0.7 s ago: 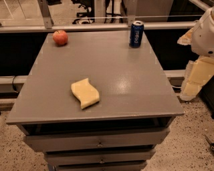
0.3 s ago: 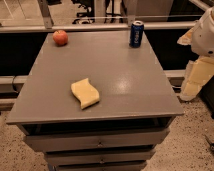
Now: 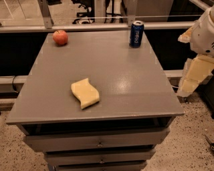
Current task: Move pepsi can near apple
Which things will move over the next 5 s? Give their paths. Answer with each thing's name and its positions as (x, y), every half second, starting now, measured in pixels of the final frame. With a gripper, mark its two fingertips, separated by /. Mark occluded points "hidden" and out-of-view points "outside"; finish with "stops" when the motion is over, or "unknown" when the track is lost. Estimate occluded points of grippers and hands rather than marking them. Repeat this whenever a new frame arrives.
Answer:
blue pepsi can: (136, 34) (136, 34) (136, 34) (136, 34) (136, 34) (136, 34) (136, 34) (136, 34) (136, 33) (135, 32) (132, 29)
robot gripper with yellow fingers: (181, 94)/(180, 39) (165, 79)/(172, 34) (154, 69)/(166, 30) (144, 61)/(160, 27) (140, 57)/(159, 26) (137, 49)/(156, 27) (133, 43)/(148, 26) (128, 38)/(139, 25) (127, 34)/(134, 25) (126, 29)/(131, 24) (123, 27)/(128, 22)

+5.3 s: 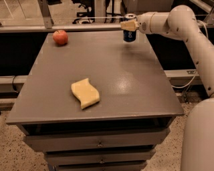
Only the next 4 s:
blue pepsi can: (130, 28) (109, 28) (91, 27) (81, 30) (77, 32) (75, 33) (74, 33) stops
robot gripper with yellow fingers: (121, 25)/(126, 20) (101, 26)/(106, 20) (82, 25)/(88, 19) (72, 28)/(78, 22) (68, 30)/(74, 24) (66, 32)/(73, 24) (67, 33)/(76, 22) (68, 34)/(79, 19) (84, 30)/(96, 9)

